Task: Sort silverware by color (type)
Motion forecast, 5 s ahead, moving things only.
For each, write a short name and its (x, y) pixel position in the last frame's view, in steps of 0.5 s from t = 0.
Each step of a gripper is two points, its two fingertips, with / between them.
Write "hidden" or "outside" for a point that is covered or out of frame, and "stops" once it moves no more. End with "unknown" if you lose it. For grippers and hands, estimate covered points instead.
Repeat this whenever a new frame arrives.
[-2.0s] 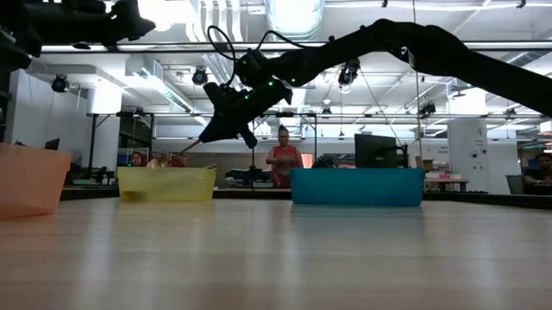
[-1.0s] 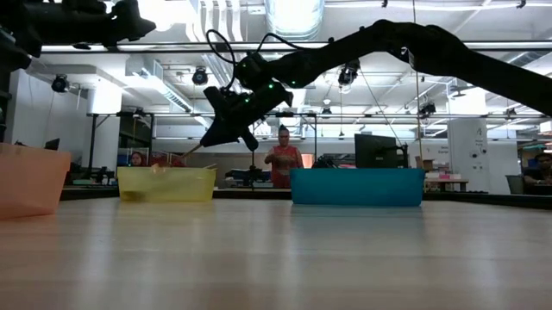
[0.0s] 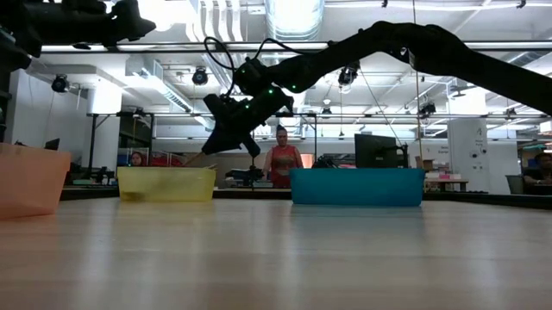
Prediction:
gold spoon: (185, 164) (185, 164) (188, 169) (190, 175) stops
robot's left gripper: (143, 29)/(156, 27) (144, 29)/(156, 27) (143, 29)/(156, 27) (143, 29)/(156, 27) (144, 29)/(156, 27) (154, 45)/(165, 40) (167, 40)/(168, 28) (144, 52)/(138, 39) (131, 64)/(125, 57) (127, 67)/(127, 67) (127, 68)/(127, 68)
robot's right gripper: (206, 149)/(207, 149) (206, 149)/(207, 150) (206, 149)/(207, 150) (206, 149)/(207, 150) (206, 148)/(210, 152) (205, 125)/(209, 128) (199, 105)/(201, 107) (194, 98)/(195, 100) (189, 74)/(190, 76) (196, 44)/(196, 46) outside

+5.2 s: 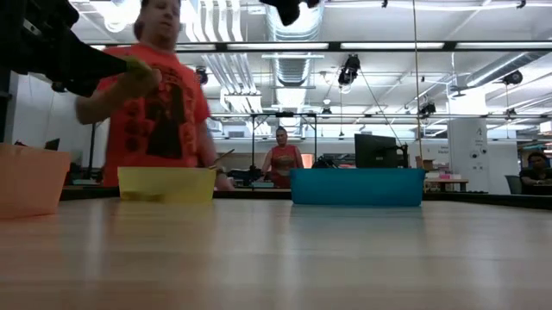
robot's right gripper: outside (342, 35)/(342, 36) (407, 44)/(406, 45) (414, 84)/(414, 85) (429, 85)/(429, 85) (430, 96)/(429, 96) (428, 109)/(428, 109) (427, 112)/(427, 112) (429, 99)/(429, 99) (437, 96)/(436, 96) (436, 98)/(435, 98)

